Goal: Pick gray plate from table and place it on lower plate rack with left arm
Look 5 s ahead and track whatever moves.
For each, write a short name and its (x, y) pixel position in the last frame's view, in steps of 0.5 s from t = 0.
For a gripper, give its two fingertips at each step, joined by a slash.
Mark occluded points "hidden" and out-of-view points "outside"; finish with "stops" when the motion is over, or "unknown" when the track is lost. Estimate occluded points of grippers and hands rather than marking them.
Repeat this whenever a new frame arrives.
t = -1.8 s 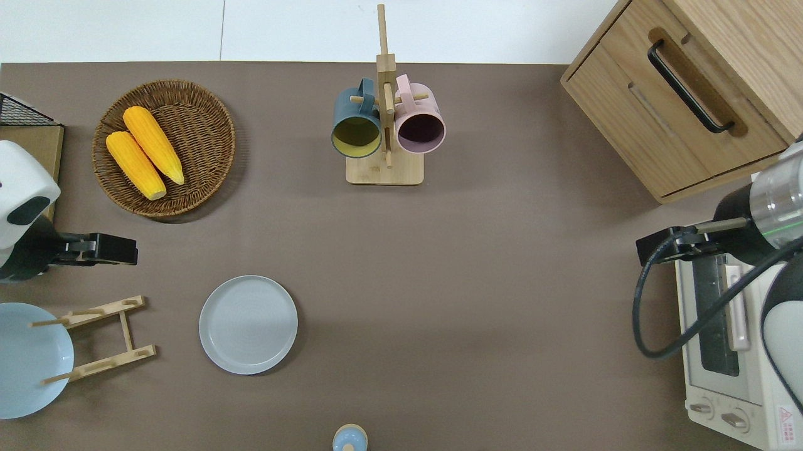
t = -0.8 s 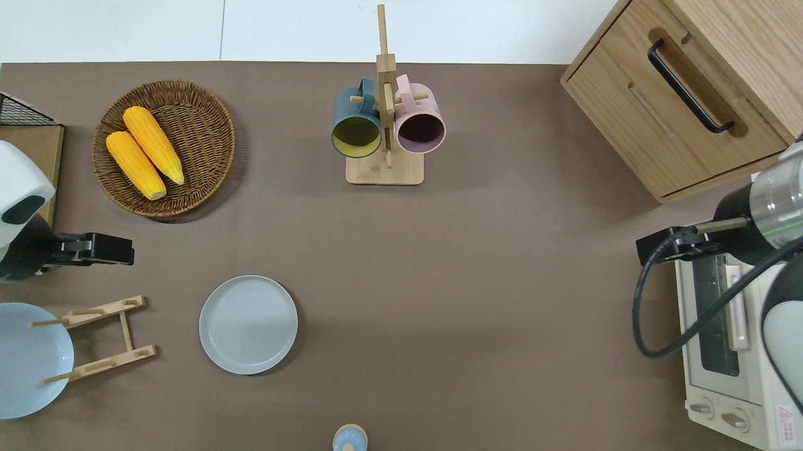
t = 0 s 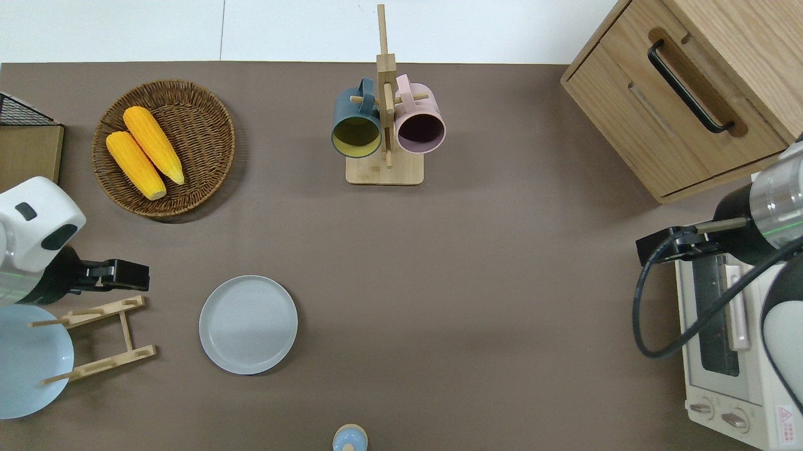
gray plate: (248, 324) (248, 324) (248, 324) (248, 324) (248, 324) (247, 324) (245, 324) (242, 318) (228, 301) (209, 292) (182, 297)
robot's left gripper: (157, 302)/(97, 306) (178, 311)/(124, 315) (201, 318)/(152, 324) (211, 329)/(165, 334) (217, 329)/(173, 334) (212, 329)/(187, 332) (202, 328)/(199, 329) (199, 324)/(198, 324) (175, 303)/(174, 303) (147, 293)/(145, 293) (135, 301)/(133, 301)

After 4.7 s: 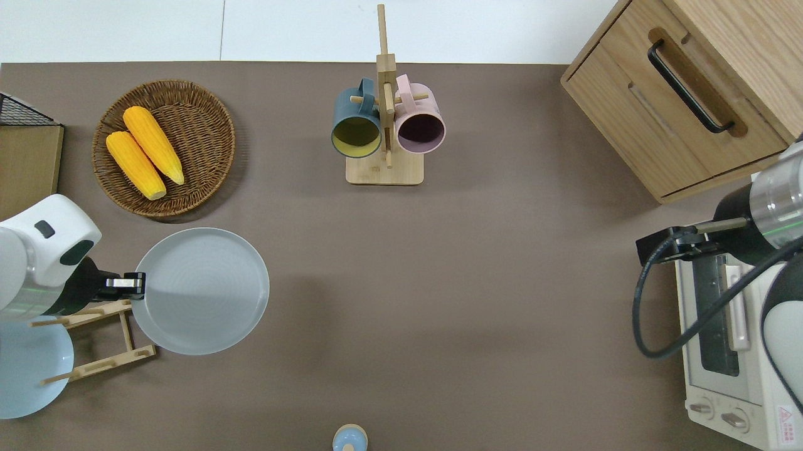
gray plate: (201, 291) (166, 303) (130, 316) (90, 329) (65, 340) (71, 344) (76, 345) (82, 342) (88, 338) stops
robot's left gripper: (140, 294)/(139, 294) (110, 307)/(108, 307) (67, 318)/(64, 318) (20, 328)/(18, 328) outside outside (4, 354)/(1, 355) (31, 345)/(28, 345) (40, 341)/(38, 341) (54, 339)/(23, 341) (57, 335)/(24, 336)

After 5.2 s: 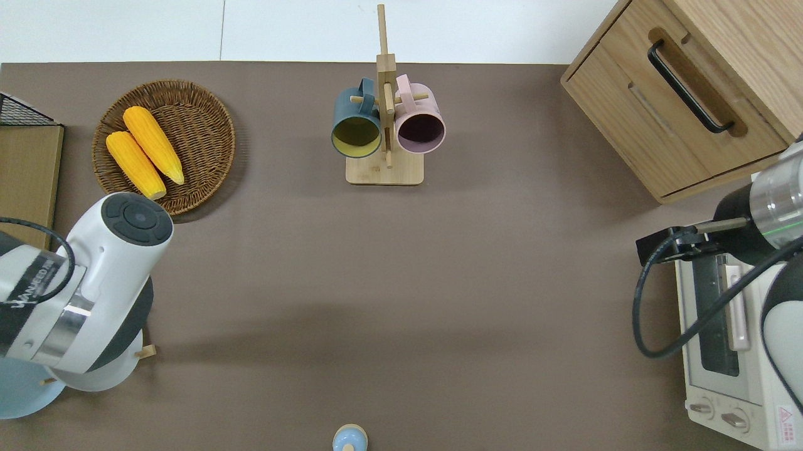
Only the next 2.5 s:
robot's left gripper: (66, 329)/(27, 330) (102, 308)/(62, 310) (153, 287)/(118, 291) (161, 268)/(114, 274) (153, 246)/(88, 254) (142, 239)/(73, 245)

